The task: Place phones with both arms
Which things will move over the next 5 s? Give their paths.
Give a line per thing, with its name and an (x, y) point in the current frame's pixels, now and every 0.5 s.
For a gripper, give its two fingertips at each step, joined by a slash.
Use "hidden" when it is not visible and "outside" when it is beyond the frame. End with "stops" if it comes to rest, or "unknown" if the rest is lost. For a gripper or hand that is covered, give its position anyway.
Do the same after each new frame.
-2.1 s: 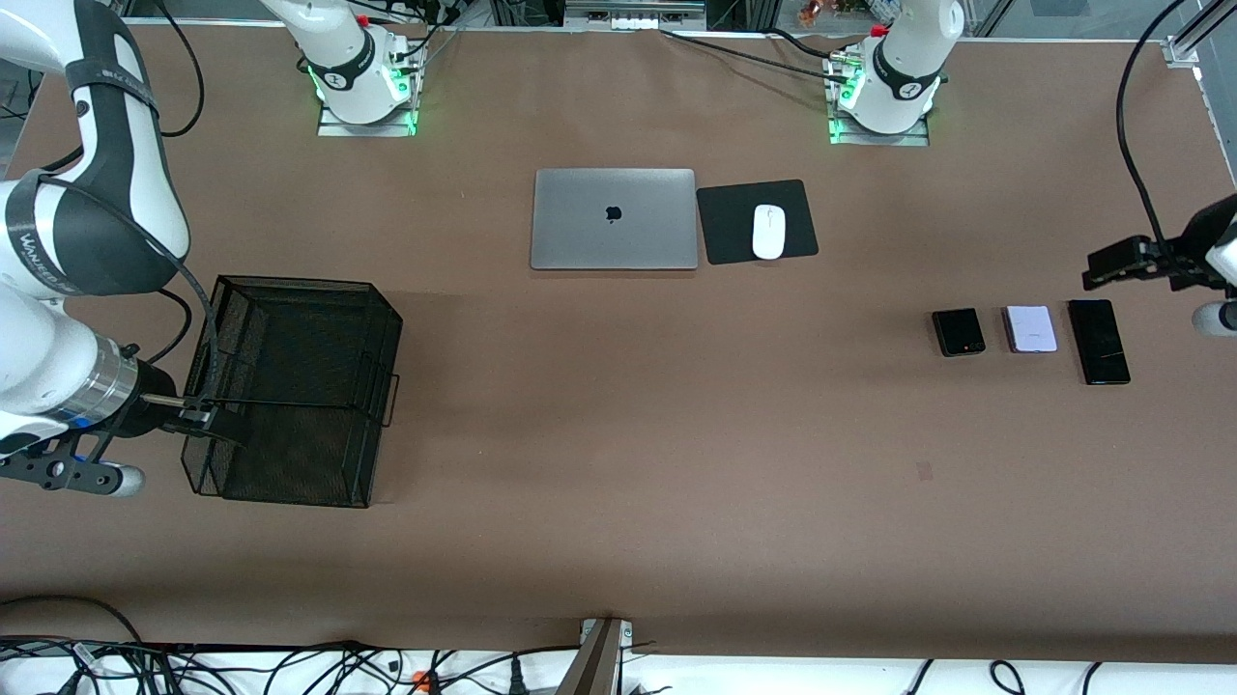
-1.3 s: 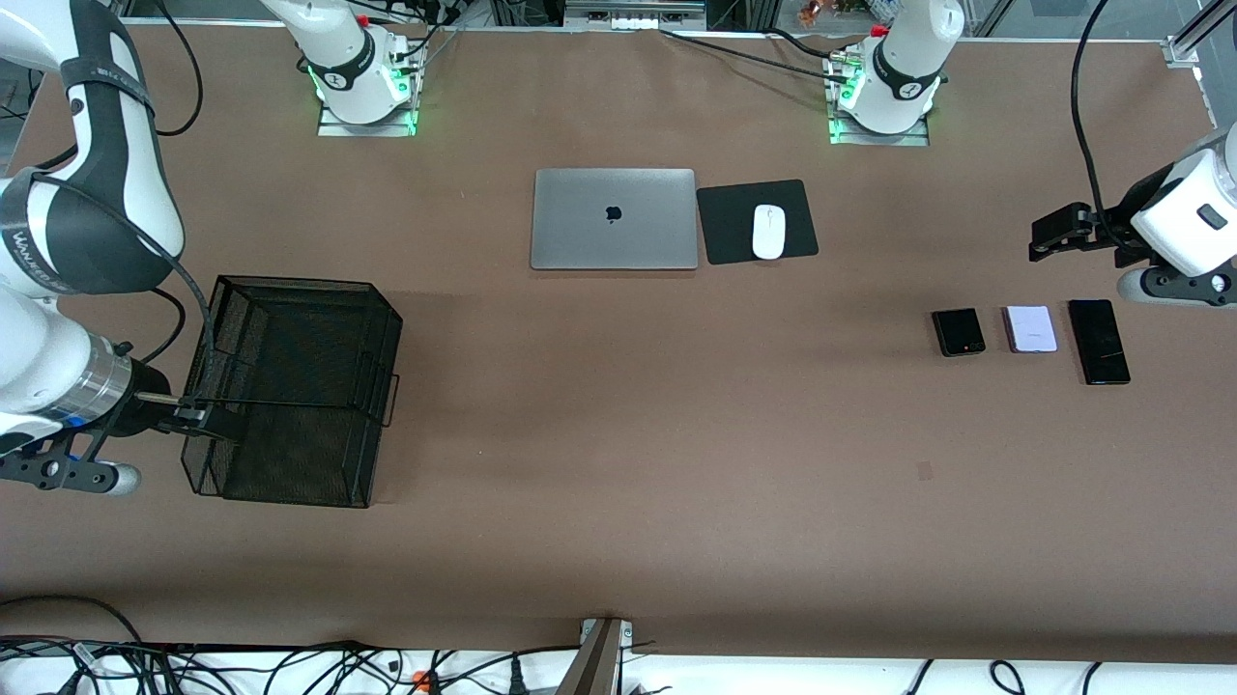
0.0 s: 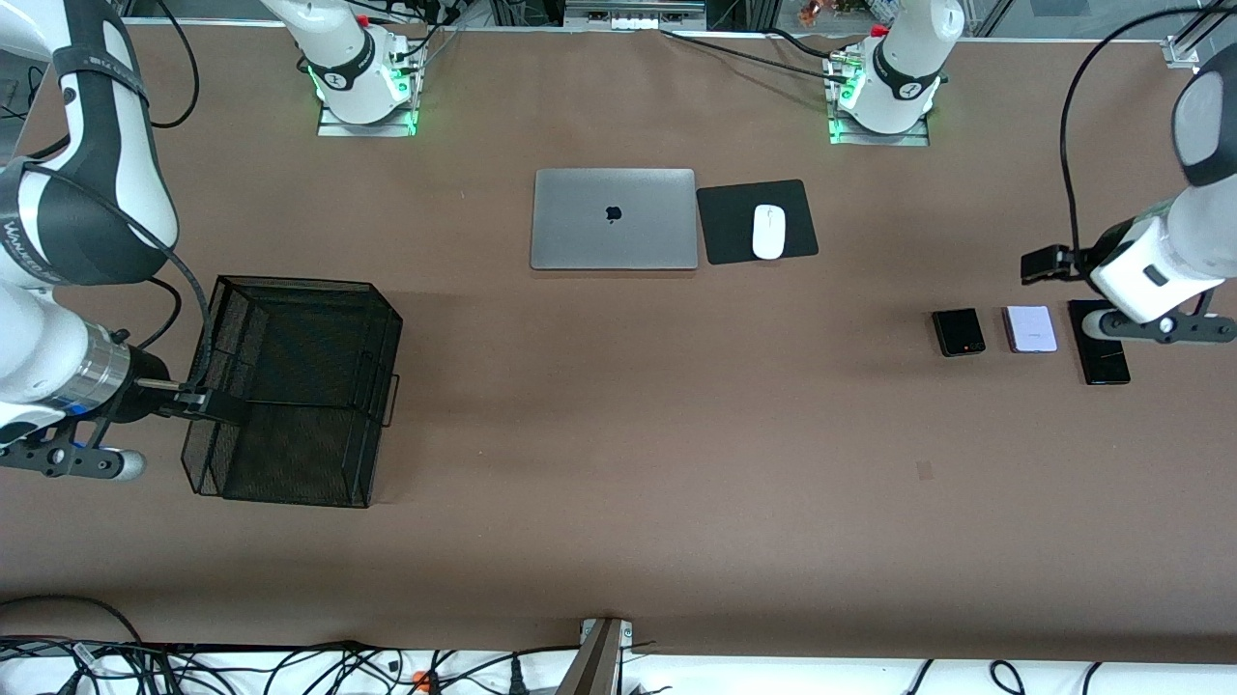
small black folded phone: (957, 332) (957, 332) (957, 332) (957, 332) (957, 332) (957, 332) (947, 341) (879, 364) (748, 373) hidden hidden
robot's left gripper: (1026, 277)/(1099, 281) (996, 323)/(1058, 327) (964, 339)/(1018, 336) (945, 345)/(993, 338) (933, 341)/(979, 332) (936, 340)/(974, 332) (937, 341)/(976, 333) (856, 375)/(899, 365) (686, 371)/(729, 365) (573, 362)/(614, 358) (565, 367)/(610, 361)

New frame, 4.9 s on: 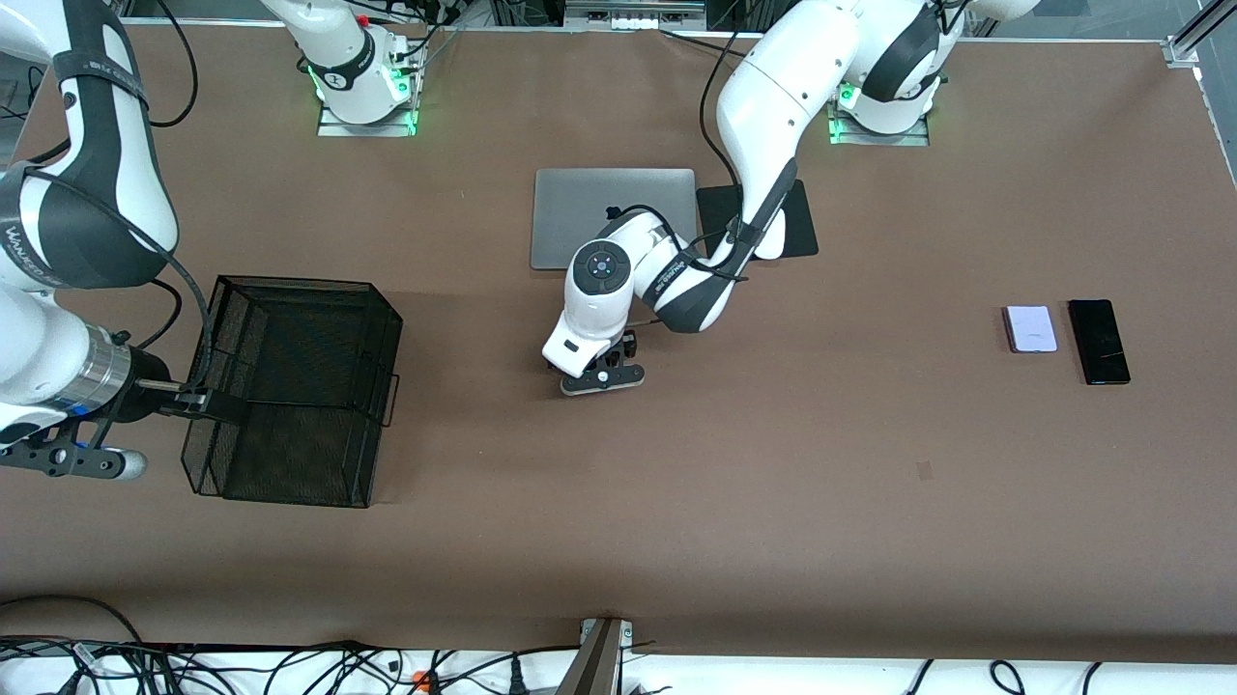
small black folded phone: hidden (588, 365) (588, 365) (588, 365) (588, 365) (588, 365) (588, 365) (588, 365) (537, 397) (404, 405) (282, 408)
robot's left gripper: (565, 367)/(608, 360) (588, 378)/(638, 368) (705, 369)/(759, 363) (854, 363)/(912, 367) (971, 356)/(1032, 361) (1017, 345)/(1073, 343) (1011, 326)/(1062, 321) (999, 328)/(1048, 323) (998, 328)/(1045, 324) (996, 333)/(1039, 329) (1001, 345)/(1047, 342)
robot's right gripper: (175, 410)/(242, 420) (175, 410)/(242, 420) (194, 409)/(260, 417) (421, 382)/(483, 391) (545, 358)/(599, 358) (565, 359)/(616, 355) (566, 359)/(614, 353) (569, 361)/(611, 354) (530, 388)/(575, 384) (382, 398)/(436, 401) (254, 400)/(311, 404)

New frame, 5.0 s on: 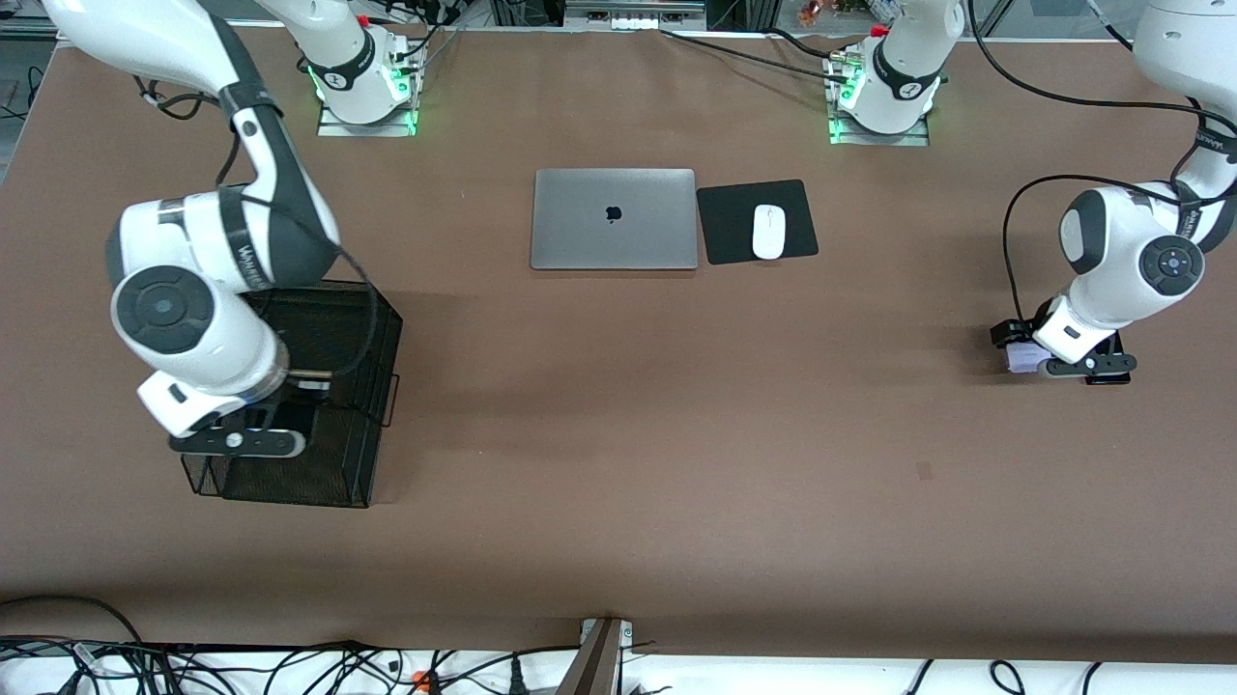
small black folded phone: (286, 409) (248, 399) (229, 355) (240, 353) (251, 350) (255, 349) hidden hidden (255, 349) stops
lavender folded phone: (1028, 347) (970, 372) (833, 391) (736, 380) (638, 369) (599, 367) stops
robot's left gripper: (1000, 343)/(1046, 341) (941, 369)/(986, 367) (802, 386)/(846, 382) (665, 368)/(709, 361) (584, 360)/(627, 357) (575, 364)/(619, 361) (606, 395)/(657, 384) (736, 396)/(788, 389) (884, 382)/(939, 385) (1004, 370)/(1062, 375) (1082, 338)/(1137, 339)
robot's right gripper: (262, 401)/(319, 404) (230, 381)/(282, 387) (212, 334)/(260, 340) (235, 334)/(280, 340) (219, 348)/(274, 355) (209, 363)/(274, 364) (230, 363)/(295, 364) (384, 350)/(448, 354) (540, 351)/(593, 351) (567, 358)/(617, 357) (572, 355)/(622, 353)

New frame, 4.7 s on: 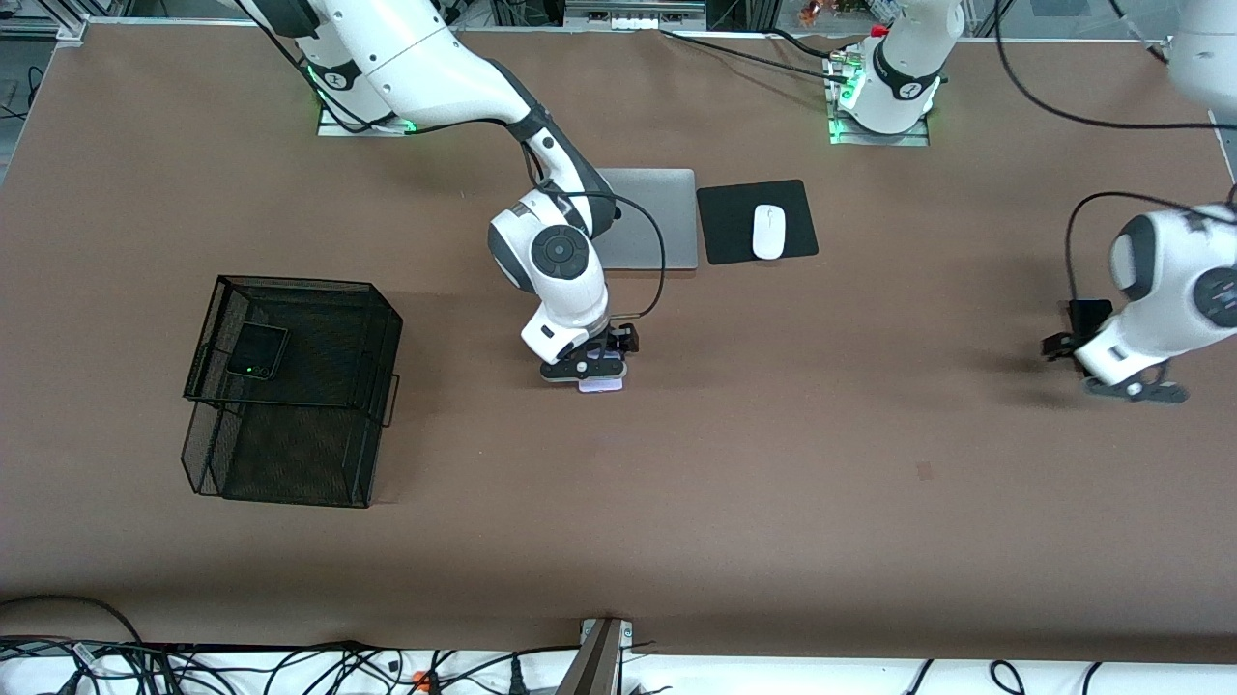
lavender folded phone: (599, 367) (599, 367) (599, 367) (573, 382) (545, 399) (454, 409) (320, 416) (271, 444) (241, 470) (252, 466) (259, 463)
long black smartphone: (1098, 342) (1098, 342) (1098, 342) (1098, 342) (1098, 342) (1098, 342) (1098, 342) (1098, 344) (1087, 349) (1012, 375) (902, 385)
robot's left gripper: (1054, 356)/(1112, 361) (1087, 327)/(1139, 326) (1080, 325)/(1127, 323) (1084, 336)/(1132, 335) (1079, 339)/(1127, 338) (1073, 341)/(1120, 340) (1077, 344)/(1124, 343) (1079, 346)/(1120, 344) (1076, 351)/(1113, 348) (1060, 373)/(1102, 369) (859, 392)/(903, 389)
robot's right gripper: (570, 358)/(620, 356) (575, 353)/(624, 350) (574, 353)/(623, 348) (576, 358)/(618, 352) (561, 378)/(607, 374) (422, 392)/(477, 394) (286, 393)/(346, 393) (209, 438)/(267, 435) (232, 452)/(282, 453) (238, 450)/(287, 451) (227, 452)/(284, 454)

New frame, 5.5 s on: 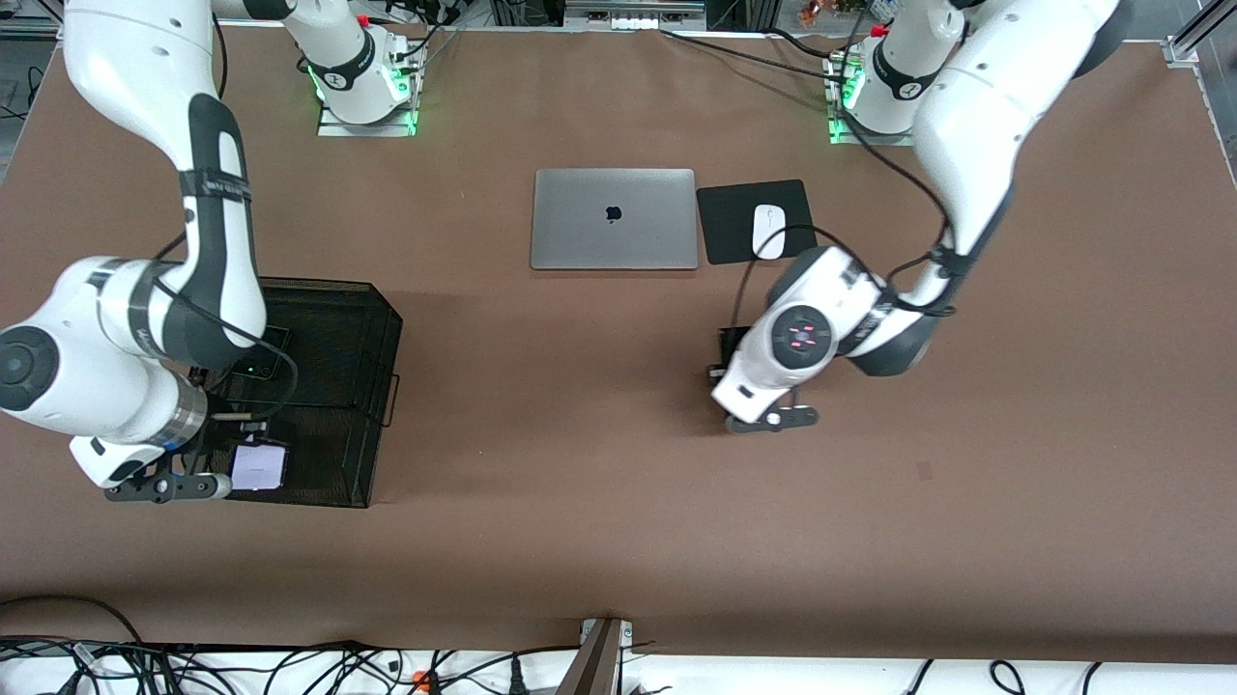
long black smartphone: (742, 375) (678, 372) (614, 370) (592, 370) (593, 371) (593, 371) (593, 371) (593, 371) (593, 371) (580, 371) (510, 373)
robot's left gripper: (725, 379)/(768, 375) (635, 378)/(677, 372) (574, 373)/(615, 371) (570, 375)/(619, 373) (647, 417)/(700, 403) (797, 416)/(856, 402) (941, 370)/(1015, 365) (1037, 306)/(1116, 311) (1068, 255)/(1147, 260) (1083, 217)/(1164, 225) (1082, 198)/(1162, 209)
robot's right gripper: (230, 446)/(290, 445) (230, 394)/(292, 394) (256, 384)/(317, 383) (265, 384)/(327, 384) (358, 361)/(421, 365) (513, 368)/(571, 364) (558, 368)/(609, 361) (574, 366)/(623, 358) stops

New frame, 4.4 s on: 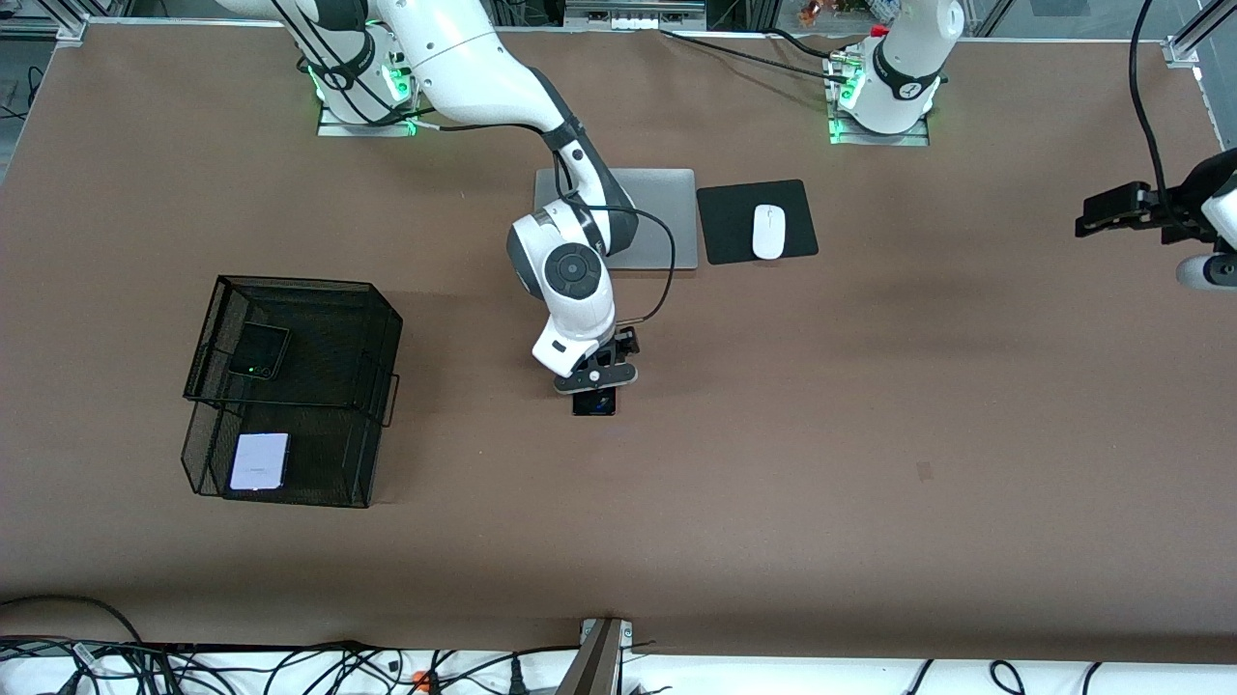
long black smartphone: (593, 371) (524, 373) (455, 375) (386, 376) (330, 354) (284, 334) (302, 338) (310, 340) stops
robot's left gripper: (1080, 226)/(1160, 233) (1084, 197)/(1164, 208) stops
robot's right gripper: (571, 365)/(620, 357) (576, 367)/(617, 358) (549, 388)/(593, 381) (348, 378)/(402, 378) (278, 345)/(331, 350) (256, 325)/(306, 333) (275, 337)/(322, 345) (293, 337)/(337, 346) (307, 338)/(333, 345) (291, 347)/(341, 357) (220, 341)/(285, 352)

